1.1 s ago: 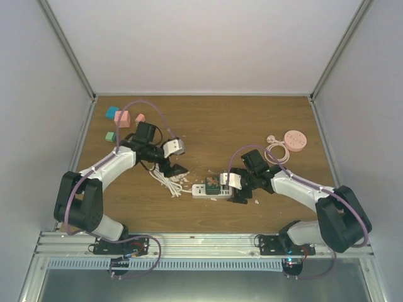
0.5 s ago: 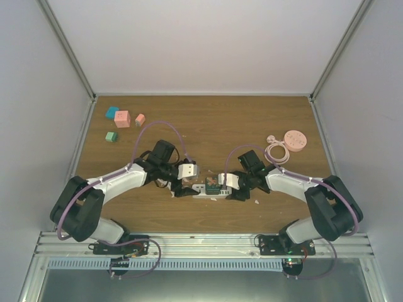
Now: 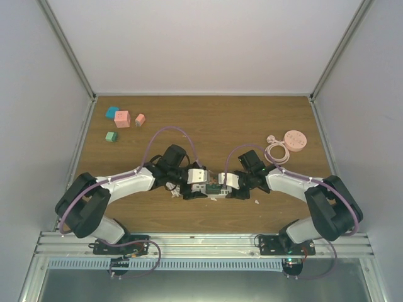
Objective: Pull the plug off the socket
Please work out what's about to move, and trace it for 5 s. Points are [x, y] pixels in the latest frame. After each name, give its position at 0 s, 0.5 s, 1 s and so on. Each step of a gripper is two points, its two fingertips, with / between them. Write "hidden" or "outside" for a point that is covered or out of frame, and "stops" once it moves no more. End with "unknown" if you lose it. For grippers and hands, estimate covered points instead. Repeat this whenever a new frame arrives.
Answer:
dark green cube plug: [213, 185] [213, 185] [212, 184] [210, 183] [189, 163] [142, 142] [111, 145] [104, 150] stops
robot's left gripper: [208, 176]/[207, 197] [211, 179]/[211, 194] [210, 179]/[210, 192] [208, 178]/[208, 191] [188, 158]/[190, 170] [137, 133]/[143, 142] [104, 141]/[112, 150] [100, 146]/[105, 157] [105, 143]/[111, 160] [111, 133]/[120, 152] [124, 120]/[136, 139]
robot's right gripper: [226, 196]/[226, 184] [226, 196]/[226, 185] [226, 197]/[226, 185] [226, 196]/[226, 185] [226, 196]/[226, 184] [226, 197]/[226, 181] [226, 197]/[226, 178] [226, 197]/[226, 178] [226, 196]/[226, 178] [226, 196]/[226, 178] [216, 192]/[215, 174]

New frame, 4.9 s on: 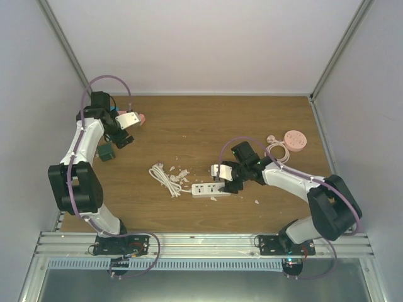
white power strip with cord: [212, 190] [212, 190] [220, 192] [231, 188] [231, 188] [231, 188] [231, 188] [247, 184] [271, 181] [286, 179] [288, 178]
robot's left gripper: [120, 123]/[132, 142] [132, 120]/[144, 138] [149, 122]/[160, 141] [156, 125]/[166, 145] [157, 127]/[167, 146] [157, 132]/[167, 150] [157, 133]/[167, 152] [157, 133]/[167, 152] [157, 133]/[167, 152] [157, 134]/[167, 152] [152, 121]/[163, 138]
robot's right gripper: [219, 190]/[219, 172] [213, 198]/[210, 183] [224, 197]/[222, 186] [258, 191]/[257, 183] [256, 188]/[254, 166] [233, 195]/[229, 176] [230, 195]/[227, 182] [244, 190]/[242, 179] [271, 187]/[270, 176] [288, 188]/[287, 172] [290, 165]/[293, 143]

